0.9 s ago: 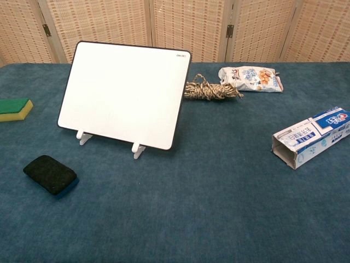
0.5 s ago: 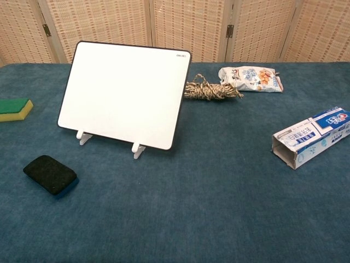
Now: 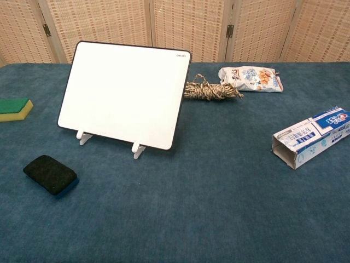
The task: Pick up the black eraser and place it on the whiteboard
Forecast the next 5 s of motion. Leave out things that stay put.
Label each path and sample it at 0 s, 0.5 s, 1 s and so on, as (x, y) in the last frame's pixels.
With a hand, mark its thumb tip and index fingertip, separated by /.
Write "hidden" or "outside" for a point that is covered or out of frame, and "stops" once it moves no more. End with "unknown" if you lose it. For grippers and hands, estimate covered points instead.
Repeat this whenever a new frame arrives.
black and blue eraser: (51, 176) (51, 176) (51, 176) (51, 176) (48, 176) (35, 117) (42, 66) (78, 60) (101, 70) (109, 73) (110, 73)
five-fingered robot hand: outside (0, 185)/(42, 147) (18, 188)/(58, 153) (28, 193)/(64, 161) (36, 188)/(59, 164) (31, 129)/(42, 104) (43, 80)/(46, 52) (79, 74)/(80, 48) (101, 82)/(103, 59) (109, 86)/(112, 63) (106, 85)/(111, 30)

